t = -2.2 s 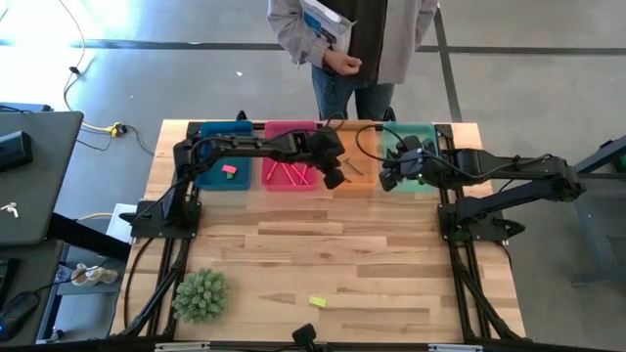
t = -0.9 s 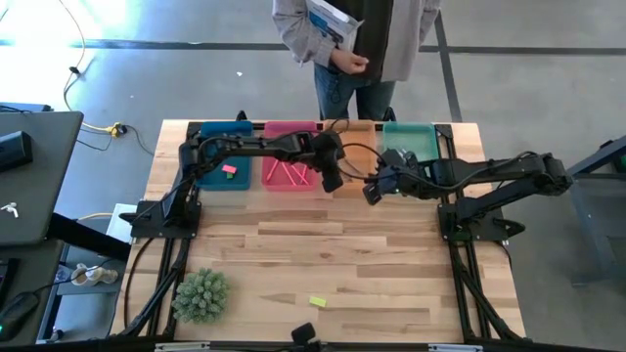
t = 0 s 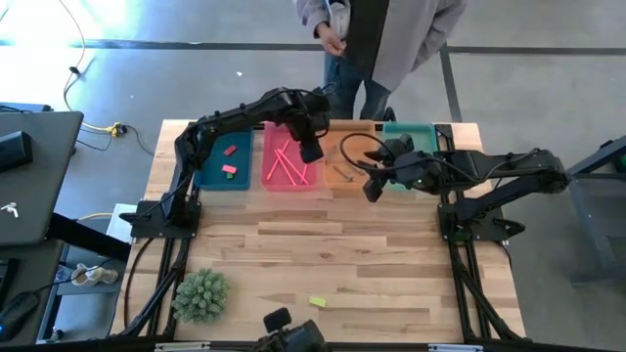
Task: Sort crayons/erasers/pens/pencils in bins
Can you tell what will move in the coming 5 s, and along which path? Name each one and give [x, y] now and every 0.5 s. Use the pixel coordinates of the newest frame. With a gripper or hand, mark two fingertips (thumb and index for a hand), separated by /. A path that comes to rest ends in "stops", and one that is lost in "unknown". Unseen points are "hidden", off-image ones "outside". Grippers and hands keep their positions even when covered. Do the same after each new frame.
hand on the right: [345, 46]/[341, 54] [346, 39]/[342, 46] [352, 39]/[348, 47] [360, 43]/[354, 50] [358, 41]/[352, 49] [358, 43]/[353, 51] [363, 50]/[358, 57] [377, 62]/[372, 68] [437, 49]/[433, 57] [497, 36]/[494, 45] [546, 26]/[543, 35]
robot's left gripper: [312, 143]/[314, 149] [316, 154]/[317, 158] [309, 172]/[310, 177] [280, 191]/[282, 195] [261, 204]/[264, 209] [236, 198]/[238, 203] [232, 206]/[234, 209] [225, 208]/[226, 210] stops
robot's right gripper: [358, 162]/[364, 155] [343, 169]/[348, 161] [337, 186]/[341, 178] [334, 201]/[337, 192] [324, 226]/[326, 216] [324, 256]/[326, 246] [321, 262]/[325, 251] [317, 276]/[323, 263] [324, 298]/[326, 284] [315, 310]/[316, 296] [316, 311]/[317, 298]

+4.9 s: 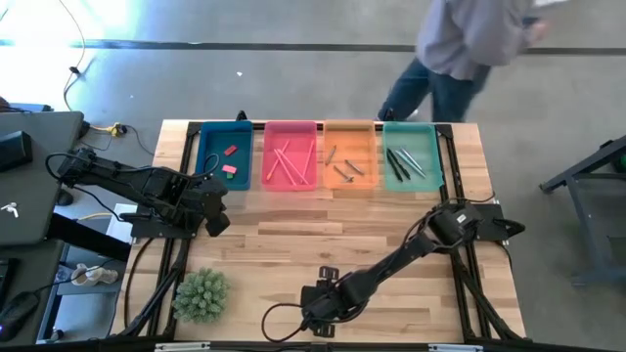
robot's left gripper: [225, 208]/[226, 210] [225, 208]/[226, 210] [225, 208]/[226, 210] [225, 208]/[226, 210] [224, 211]/[225, 213] [224, 211]/[225, 213] [221, 221]/[221, 223] [215, 233]/[215, 235] [216, 229]/[216, 238] [232, 233]/[233, 241] [250, 228]/[251, 234]
robot's right gripper: [315, 311]/[316, 297] [321, 308]/[323, 295] [321, 304]/[323, 294] [319, 304]/[320, 298] [319, 303]/[320, 299] [321, 298]/[323, 292] [320, 293]/[320, 292] [311, 295]/[312, 293] [295, 280]/[295, 279] [277, 253]/[278, 252] [269, 238]/[270, 236]

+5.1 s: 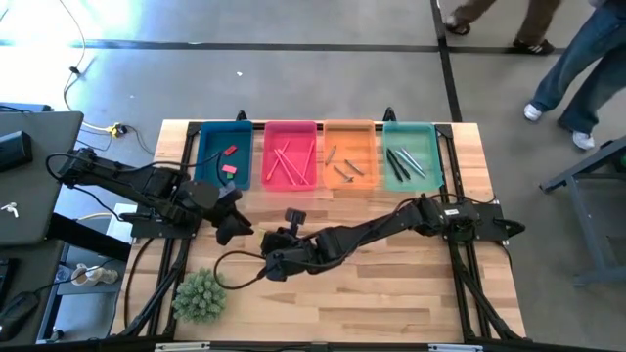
yellow-green eraser: [263, 233] [256, 229] [255, 227] [255, 217] [247, 185] [240, 167] hidden hidden [225, 178] hidden hidden
robot's left gripper: [251, 227]/[253, 233] [254, 228]/[257, 234] [257, 231]/[257, 232] [257, 224]/[257, 224] [249, 188]/[249, 188] [232, 160]/[233, 161] [228, 160]/[228, 161] [226, 162]/[233, 166] [236, 160]/[243, 165] [238, 165]/[243, 172] [242, 188]/[243, 196]
robot's right gripper: [269, 236]/[270, 234] [260, 232]/[260, 231] [260, 232]/[261, 230] [259, 233]/[263, 224] [259, 213]/[266, 203] [265, 181]/[271, 170] [288, 156]/[292, 146] [303, 143]/[308, 132] [309, 154]/[313, 143] [308, 171]/[314, 162] [304, 175]/[311, 166]

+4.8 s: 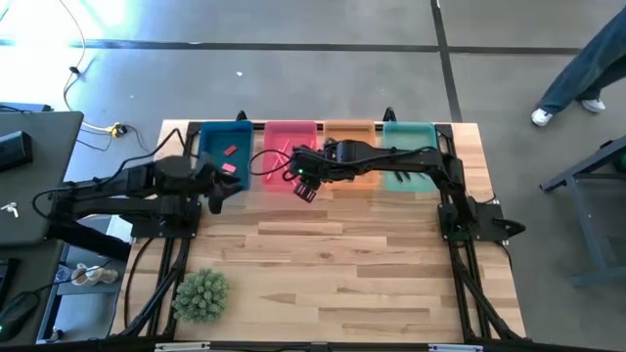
robot's left gripper: [242, 180]/[245, 187] [240, 194]/[240, 202] [241, 206]/[240, 209] [241, 209]/[241, 209] [242, 202]/[242, 202] [239, 199]/[239, 199] [240, 192]/[240, 192] stops
robot's right gripper: [307, 175]/[313, 166] [304, 173]/[312, 165] [318, 154]/[326, 146] [365, 133]/[365, 132] [402, 130]/[402, 130] [401, 147]/[401, 147] [397, 172]/[397, 172] [397, 184]/[397, 184] [396, 192]/[396, 192] stops

